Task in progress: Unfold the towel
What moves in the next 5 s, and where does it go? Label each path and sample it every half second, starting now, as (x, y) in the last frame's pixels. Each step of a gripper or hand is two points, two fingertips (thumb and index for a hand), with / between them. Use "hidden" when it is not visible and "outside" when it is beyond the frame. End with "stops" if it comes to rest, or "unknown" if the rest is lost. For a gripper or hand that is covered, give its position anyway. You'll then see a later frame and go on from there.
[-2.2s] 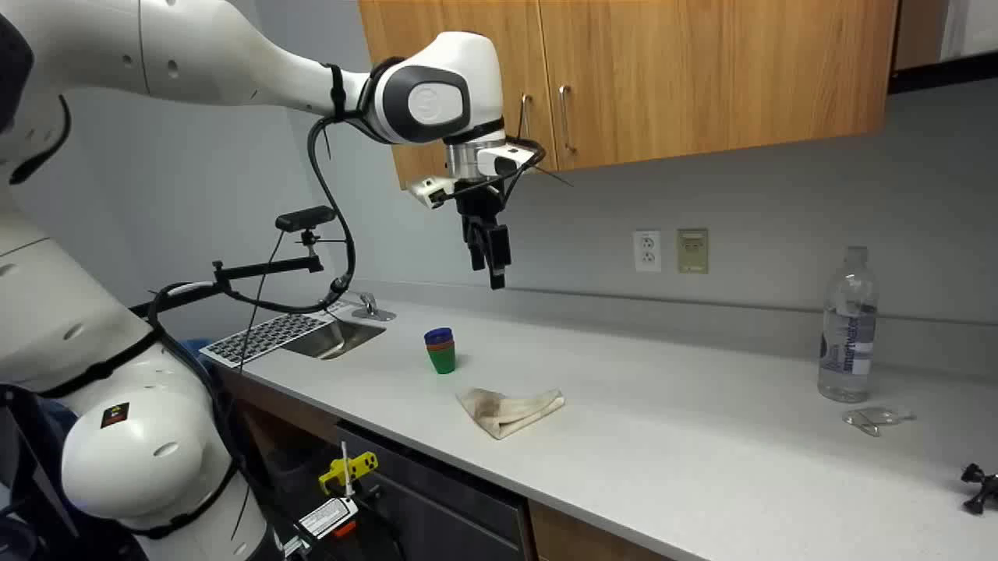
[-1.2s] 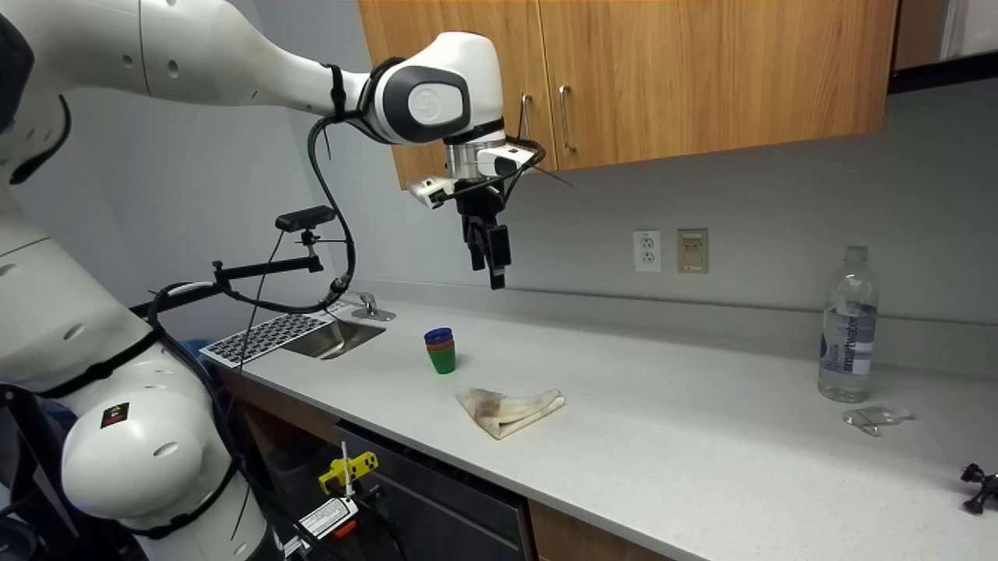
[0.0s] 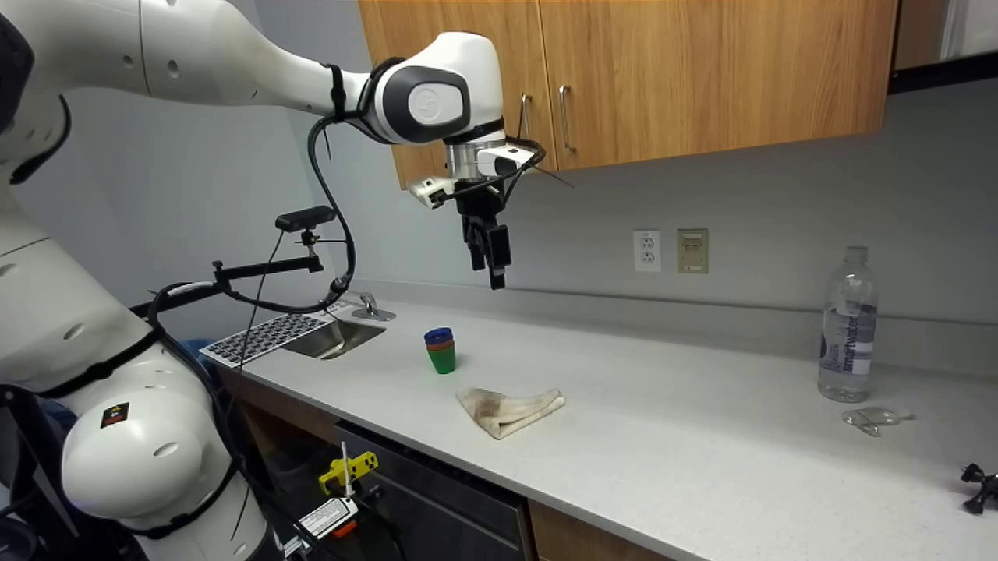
gripper: (499, 288)/(481, 271) (499, 288)/(481, 271) (495, 296)/(478, 280) (500, 317)/(480, 301) (510, 344)/(486, 333) (511, 347)/(486, 337) (525, 346)/(499, 335) (541, 362)/(516, 350) (541, 381)/(516, 367) (546, 384)/(521, 370) (554, 389)/(531, 374)

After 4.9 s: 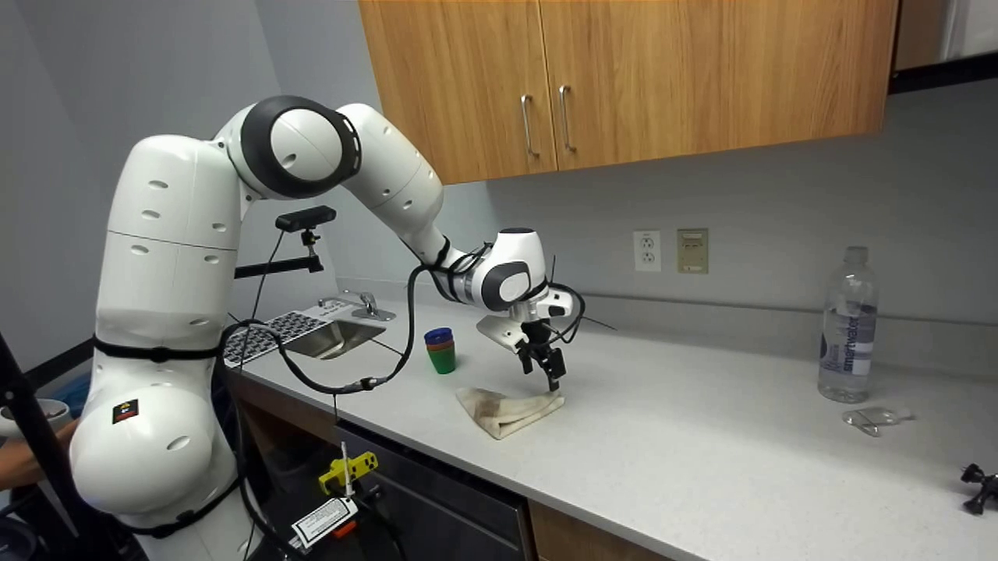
stained beige towel: (507, 411) (507, 411) (507, 411) (512, 406) (516, 401) (513, 402) (503, 407) (488, 413) (478, 418) (473, 421) (470, 428)
human hand: (44, 427)/(78, 421) (42, 431)/(77, 428) (38, 423)/(76, 419) (13, 372)/(47, 370) outside outside outside outside outside outside outside
gripper: (554, 388)/(530, 373) (556, 397)/(536, 383) (552, 396)/(547, 392) (557, 377)/(557, 376) (550, 339)/(549, 338) (516, 360)/(515, 359) (463, 391)/(463, 391) (441, 409)/(441, 409) (425, 419)/(424, 418) (422, 424)/(418, 417) (435, 412)/(424, 397)

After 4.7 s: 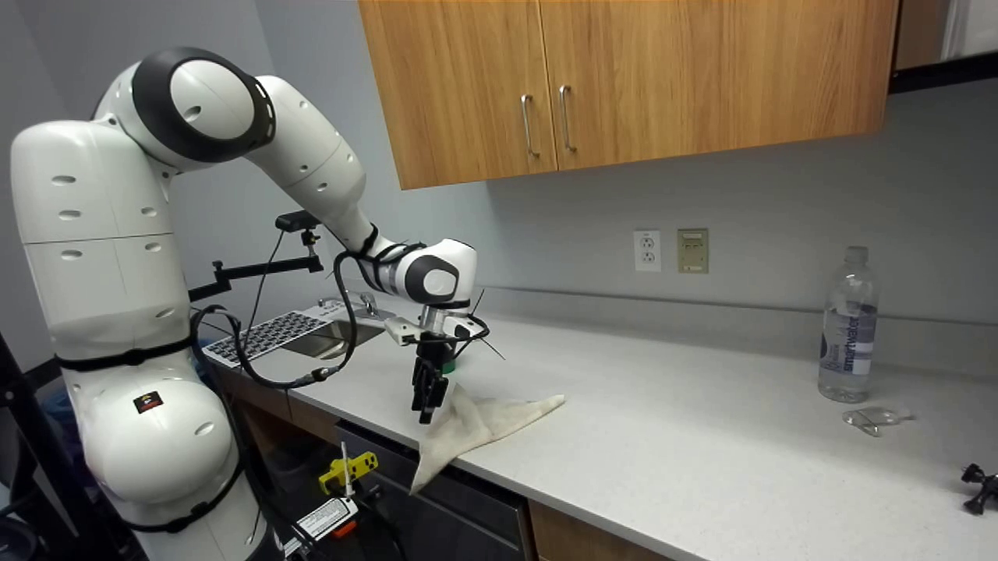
gripper: (425, 423)/(418, 411) (452, 397)/(437, 383) (476, 387)/(457, 373) (475, 407)/(453, 394) (473, 414)/(448, 404) (473, 411)/(447, 409) (476, 408)/(467, 409) (482, 405)/(468, 406) (486, 401)/(467, 402) (477, 403)/(474, 403) (477, 400)/(467, 401)

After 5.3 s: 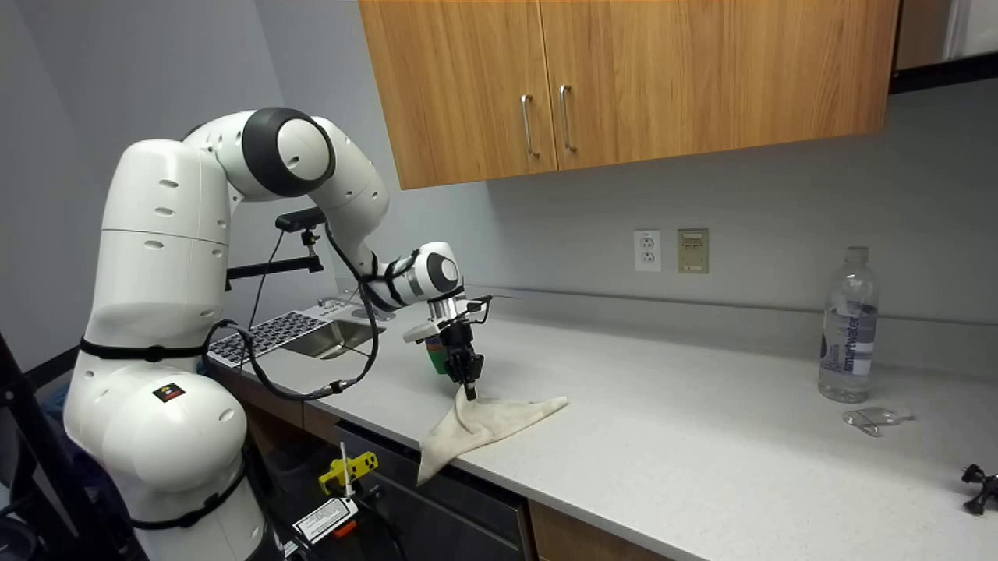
stained beige towel: (476, 425) (477, 423) (483, 423) (484, 425) (487, 431) (494, 447) (494, 447) (494, 447) (494, 447) (495, 446) (501, 440)
gripper: (473, 398)/(471, 398) (484, 392)/(483, 392) (512, 399)/(512, 399) (517, 418)/(517, 418) (514, 424)/(513, 423) (515, 411)/(508, 406) (507, 391)/(486, 381) (498, 401)/(486, 395) (497, 411)/(496, 411) (503, 416)/(503, 416) (516, 409)/(516, 409)

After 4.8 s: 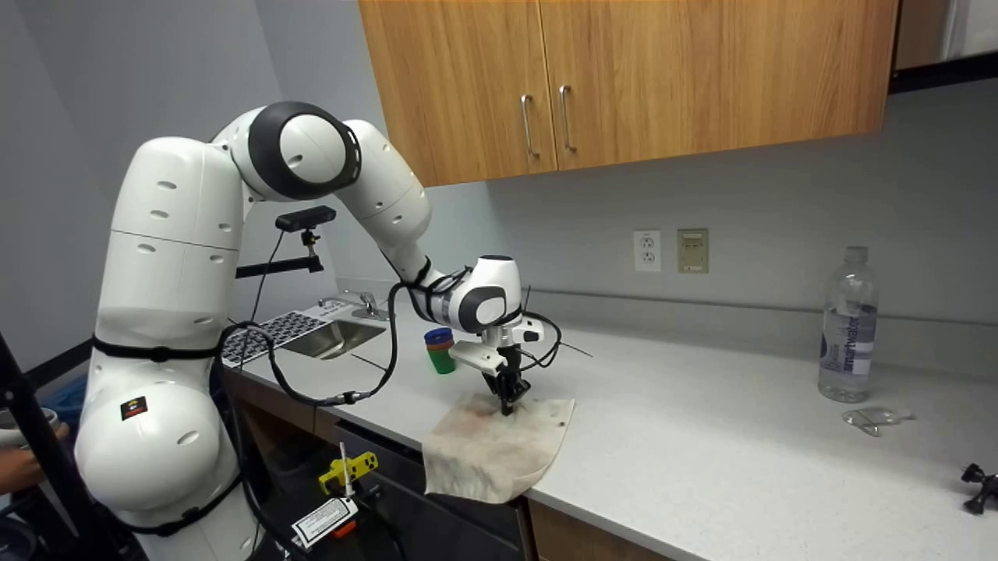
stained beige towel: (496, 444) (508, 434) (518, 425) stops
human hand: (28, 436)/(65, 427) (48, 425)/(75, 423) (60, 409)/(80, 414) (27, 379)/(61, 382) outside outside outside outside outside outside outside
gripper: (508, 413)/(508, 413) (532, 400)/(532, 400) (550, 388)/(550, 387) (544, 379)/(544, 379) (522, 369)/(522, 368) (503, 348)/(502, 348) (496, 338)/(491, 336) (505, 329)/(483, 325) stops

